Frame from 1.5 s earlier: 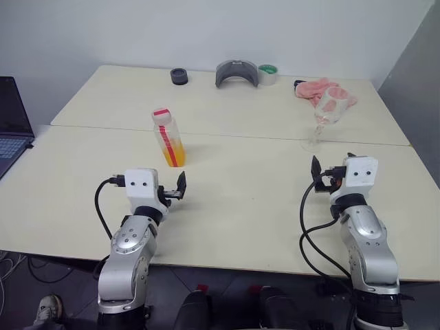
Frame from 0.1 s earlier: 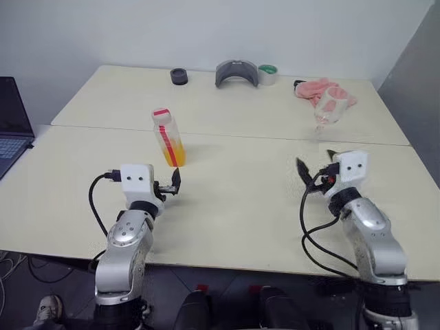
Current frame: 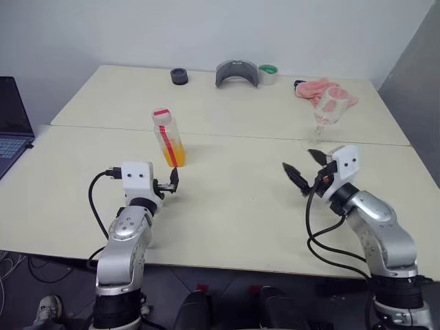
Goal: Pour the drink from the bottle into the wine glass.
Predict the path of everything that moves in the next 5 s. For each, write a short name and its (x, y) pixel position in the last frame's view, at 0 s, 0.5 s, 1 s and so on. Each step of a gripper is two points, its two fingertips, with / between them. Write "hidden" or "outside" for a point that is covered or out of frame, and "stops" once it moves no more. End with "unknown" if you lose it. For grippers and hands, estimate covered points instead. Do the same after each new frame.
clear bottle with orange drink: (169, 140) (169, 140) (169, 140) (169, 140) (169, 140) (169, 140) (169, 139) (172, 139) (177, 139) (202, 142) (227, 147)
white bottle cap with red stripe: (162, 115) (162, 115) (162, 115) (162, 115) (162, 115) (162, 115) (163, 115) (166, 114) (172, 114) (200, 117) (229, 122)
left gripper: (135, 167)/(176, 167) (142, 152)/(181, 152) (149, 137)/(186, 137) (153, 125)/(190, 125) (155, 120)/(192, 120) (154, 122)/(191, 122) (154, 124)/(189, 123) (160, 122)/(185, 122) (167, 122)/(188, 122) (193, 123)/(214, 127) (221, 130)/(240, 138)
right gripper: (283, 162)/(308, 149) (270, 159)/(292, 143) (257, 155)/(276, 137) (251, 152)/(269, 133) (250, 151)/(268, 131) (250, 151)/(269, 131) (250, 151)/(269, 131) (251, 151)/(269, 132) (249, 149)/(267, 130) (235, 138)/(254, 117) (223, 123)/(245, 110)

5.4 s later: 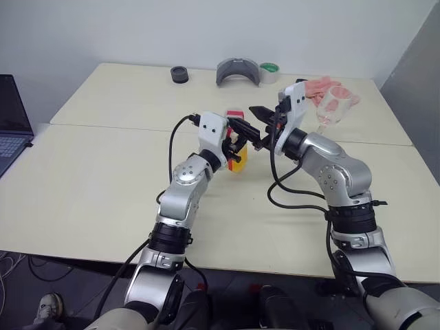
clear bottle with orange drink: (236, 143) (243, 147) (246, 150) (244, 149) (241, 149) (243, 147) (240, 148) (237, 149) (235, 152) (233, 156) (226, 143)
white bottle cap with red stripe: (235, 116) (243, 118) (246, 120) (243, 121) (241, 121) (242, 118) (239, 116) (236, 115) (232, 116) (231, 122) (222, 108)
left gripper: (229, 127)/(247, 136) (244, 129)/(260, 140) (250, 129)/(265, 141) (249, 128)/(263, 140) (248, 127)/(262, 139) (248, 126)/(262, 138) (248, 126)/(261, 138) (248, 126)/(260, 139) (247, 128)/(260, 142) (244, 133)/(257, 147) (235, 121)/(248, 134)
right gripper: (227, 118)/(249, 108) (226, 116)/(244, 104) (229, 117)/(242, 104) (235, 114)/(243, 106) (236, 113)/(244, 107) (223, 128)/(243, 107) (223, 126)/(236, 106) (222, 124)/(229, 104) (224, 128)/(224, 105) (234, 143)/(237, 111) (224, 127)/(243, 102)

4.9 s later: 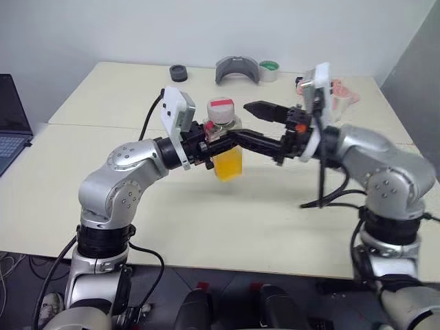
clear bottle with orange drink: (225, 144) (230, 140) (230, 144) (231, 148) (231, 150) (229, 152) (229, 151) (230, 149) (230, 152) (227, 157) (225, 158)
white bottle cap with red stripe: (221, 109) (228, 105) (229, 109) (230, 112) (228, 115) (226, 117) (225, 117) (227, 115) (226, 117) (224, 123) (222, 125)
left gripper: (234, 122)/(247, 135) (237, 119)/(251, 131) (241, 122)/(254, 135) (244, 125)/(256, 139) (244, 128)/(256, 143) (242, 129)/(254, 144) (242, 129)/(254, 143) (243, 127)/(256, 142) (243, 130)/(255, 144) (240, 135)/(252, 149) (239, 137)/(250, 151)
right gripper: (228, 132)/(243, 106) (208, 105)/(240, 87) (210, 111)/(229, 93) (212, 117)/(219, 99) (210, 119)/(220, 97) (206, 117)/(226, 91) (201, 115)/(228, 88) (199, 113)/(223, 91) (203, 114)/(216, 98) (211, 133)/(211, 107) (223, 140)/(220, 105)

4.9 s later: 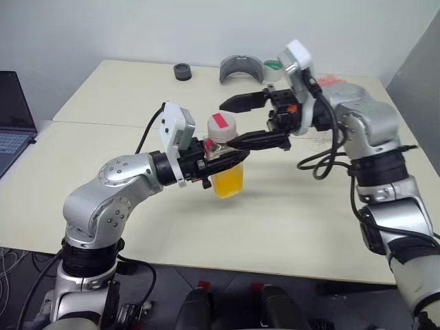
clear bottle with orange drink: (225, 159) (226, 155) (227, 151) (226, 150) (226, 149) (225, 148) (225, 148) (219, 145) (208, 140) (198, 135) (156, 135)
white bottle cap with red stripe: (222, 126) (223, 120) (223, 116) (223, 115) (223, 114) (226, 105) (260, 111) hidden hidden hidden (293, 180)
left gripper: (239, 138)/(250, 152) (239, 133)/(251, 147) (239, 129)/(252, 143) (239, 128)/(251, 142) (238, 127)/(250, 142) (237, 127)/(250, 141) (238, 127)/(250, 141) (229, 125)/(243, 138) (215, 120)/(230, 132) (201, 116)/(217, 126) (147, 118)/(168, 120)
right gripper: (226, 144)/(219, 108) (211, 128)/(221, 95) (203, 117)/(225, 85) (206, 119)/(225, 87) (208, 122)/(224, 89) (204, 108)/(216, 86) (239, 109)/(250, 97) (258, 127)/(270, 113) (252, 146)/(264, 123) (246, 164)/(258, 134) (219, 141)/(233, 111)

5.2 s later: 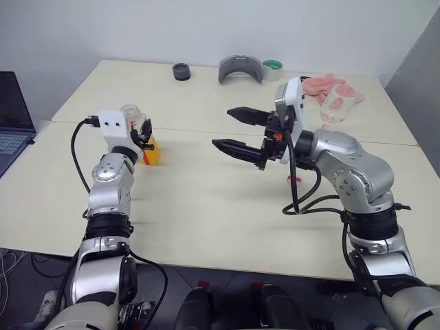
clear bottle with orange drink: (141, 135) (140, 135) (137, 135) (135, 136) stops
white bottle cap with red stripe: (294, 180) (294, 179) (294, 179) (290, 179) (287, 179) (287, 179) (287, 179) (285, 179) hidden hidden hidden
clear wine glass: (332, 115) (331, 115) (331, 115) (327, 115) (322, 115) (322, 115) (323, 114) (305, 111) (250, 125) (220, 143) (210, 151)
left gripper: (127, 120)/(149, 118) (126, 120)/(150, 118) (117, 139)/(157, 138) (171, 144)/(202, 157) (225, 149)/(247, 176) (225, 150)/(246, 177) (224, 149)/(244, 176) (217, 157)/(238, 182) (190, 177)/(215, 200) (179, 177)/(207, 198) (179, 176)/(207, 196)
right gripper: (212, 141)/(227, 111) (210, 144)/(225, 116) (210, 147)/(226, 120) (255, 144)/(279, 129) (300, 141)/(331, 138) (299, 135)/(328, 134) (307, 132)/(322, 132) (297, 131)/(303, 131) (247, 130)/(251, 128) (236, 135)/(240, 133) (223, 145)/(233, 134)

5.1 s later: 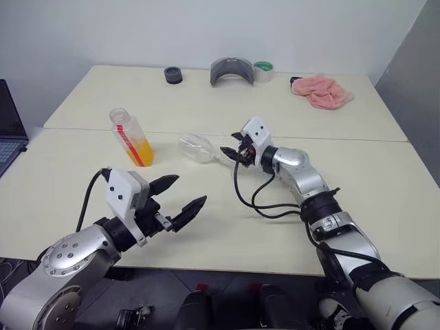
clear wine glass: (209, 153) (206, 155) (208, 154) (207, 154) (206, 153) (207, 153) (206, 153) (203, 155) (205, 120) (202, 111) (207, 131)
left gripper: (179, 176)/(207, 196) (180, 175)/(208, 195) (181, 173)/(209, 194) (184, 176)/(212, 196) (188, 179)/(216, 198) (194, 190)/(223, 208) (196, 199)/(227, 214) (197, 201)/(228, 217) (189, 192)/(220, 210) (180, 189)/(210, 207) (176, 187)/(206, 206)
right gripper: (220, 147)/(231, 134) (212, 148)/(229, 128) (214, 152)/(230, 131) (215, 161)/(227, 138) (214, 166)/(223, 143) (214, 179)/(223, 155) (215, 182)/(223, 161) (217, 169)/(220, 164) (214, 140)/(218, 136) (206, 134)/(211, 131) (211, 150)/(216, 147)

